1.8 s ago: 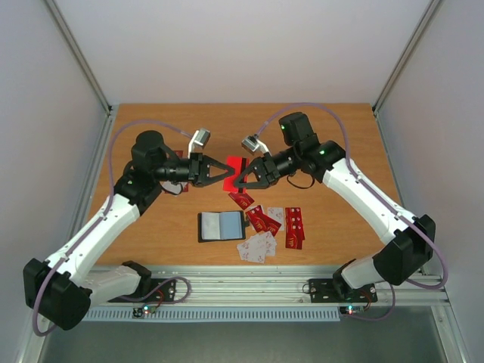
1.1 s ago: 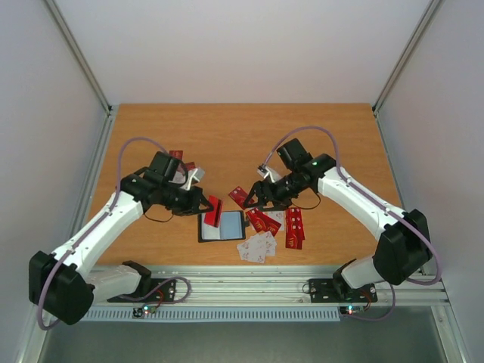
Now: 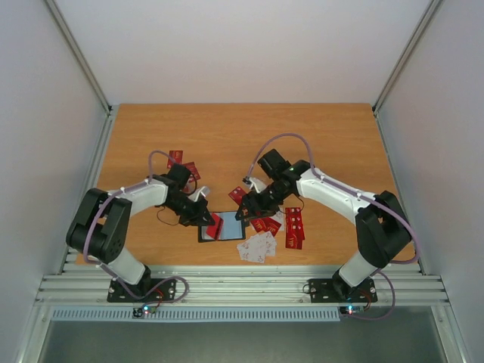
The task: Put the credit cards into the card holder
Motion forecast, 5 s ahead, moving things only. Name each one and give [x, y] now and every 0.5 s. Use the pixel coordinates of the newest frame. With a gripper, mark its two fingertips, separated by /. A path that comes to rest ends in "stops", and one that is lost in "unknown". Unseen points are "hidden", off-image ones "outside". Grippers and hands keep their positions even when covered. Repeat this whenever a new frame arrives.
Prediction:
robot's right gripper: [237, 218]/[249, 218] [231, 226]/[242, 224] [232, 224]/[239, 222] [239, 226]/[245, 224] [240, 228]/[246, 227] [240, 228]/[246, 227] [240, 229]/[246, 227] [241, 229]/[246, 228] [241, 230]/[247, 229] [241, 229]/[246, 228] [244, 231]/[249, 230]

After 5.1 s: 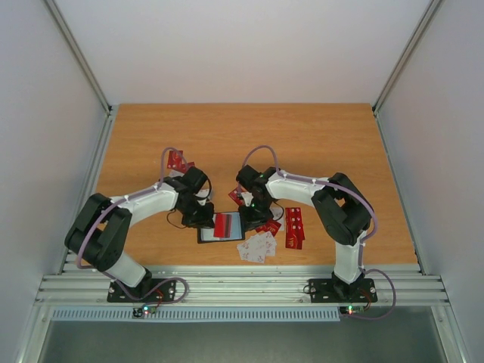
robot's left gripper: [212, 226]/[213, 226] [213, 227]/[213, 227] [215, 229]/[215, 229] [220, 229]/[221, 229] [210, 224]/[221, 224] [214, 230]/[225, 230] [219, 230]/[229, 230] [219, 229]/[229, 229] [219, 225]/[230, 226] [224, 223]/[233, 224] [221, 216]/[232, 216]

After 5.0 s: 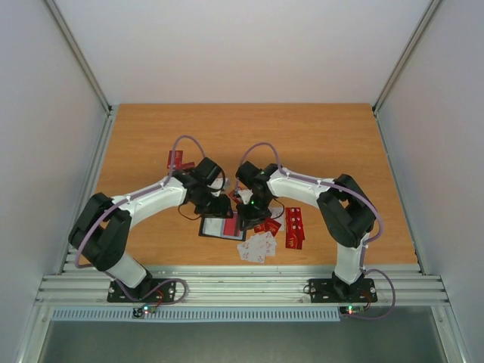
robot's left gripper: [221, 215]/[232, 216] [223, 217]/[225, 217] [223, 224]/[224, 224] [224, 226]/[225, 226] [225, 226]/[225, 226] [226, 226]/[226, 226] [226, 225]/[226, 225] [223, 217]/[224, 217] [209, 208]/[212, 208] [197, 207]/[201, 207] [189, 216]/[193, 215]
robot's right gripper: [241, 229]/[246, 228] [237, 220]/[242, 221] [238, 221]/[243, 223] [238, 222]/[244, 224] [238, 222]/[244, 223] [237, 223]/[242, 224] [236, 223]/[242, 225] [232, 220]/[238, 221] [224, 219]/[229, 220] [210, 220]/[217, 221] [202, 220]/[214, 221]

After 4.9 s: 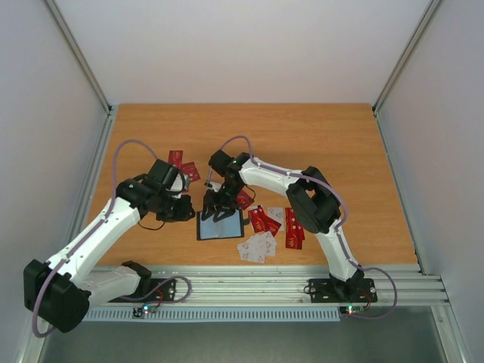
robot's left gripper: [190, 215]/[194, 214] [188, 222]/[193, 221] [200, 224]/[205, 223] [227, 233]/[235, 234] [239, 244]/[247, 246] [243, 242]/[253, 245] [247, 252]/[256, 255] [249, 256]/[258, 257] [252, 260]/[260, 261] [246, 257]/[254, 259] [254, 242]/[260, 244]
robot's right gripper: [202, 220]/[214, 221] [212, 221]/[224, 220] [245, 217]/[258, 215] [276, 234]/[289, 237] [272, 251]/[283, 257] [266, 252]/[277, 258] [261, 252]/[271, 258] [260, 253]/[269, 259] [263, 256]/[273, 262] [267, 262]/[277, 268] [262, 260]/[272, 266]

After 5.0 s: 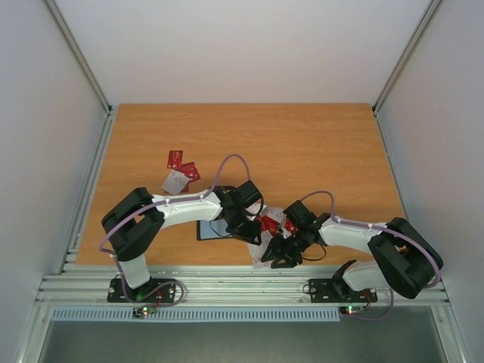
robot's left gripper: [254, 242]/[260, 244] [251, 243]/[257, 246] [255, 247]/[261, 249] [256, 246]/[262, 249] [254, 255]/[260, 257] [259, 259]/[264, 260] [255, 256]/[260, 256] [249, 249]/[255, 250] [245, 256]/[250, 257] [245, 256]/[251, 257] [243, 252]/[249, 254]
robot's right gripper: [262, 260]/[272, 266] [262, 260]/[271, 266] [261, 261]/[270, 266] [263, 265]/[273, 270] [258, 266]/[267, 270] [258, 270]/[266, 273] [259, 273]/[269, 275] [256, 274]/[266, 275] [253, 273]/[262, 275] [258, 274]/[261, 275] [261, 275]/[262, 276]

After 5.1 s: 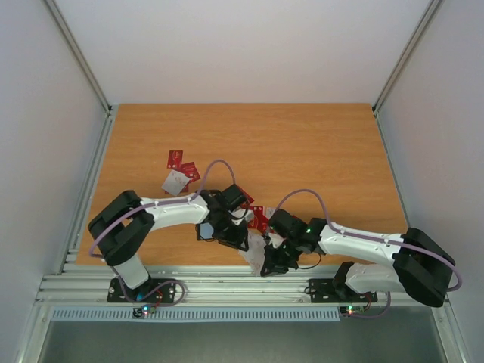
white patterned card: [259, 262] [250, 229] [241, 199] [238, 186] [239, 182] [239, 179] [241, 189] [238, 206] [231, 220] [228, 225] [227, 225]
robot's left gripper: [240, 247]/[247, 249] [222, 217]/[236, 219] [225, 199]/[234, 196] [236, 185]/[236, 185] [237, 179]/[237, 179] [238, 175]/[238, 175] [219, 187]/[228, 183] [188, 221]/[197, 218] [188, 228]/[195, 226] stops
robot's right gripper: [262, 275]/[262, 275] [250, 245]/[251, 245] [241, 215]/[241, 215] [237, 204]/[237, 204] [242, 181]/[244, 184] [240, 176]/[240, 176] [243, 184]/[243, 184] [233, 218]/[234, 218] [229, 224]/[230, 224] stops

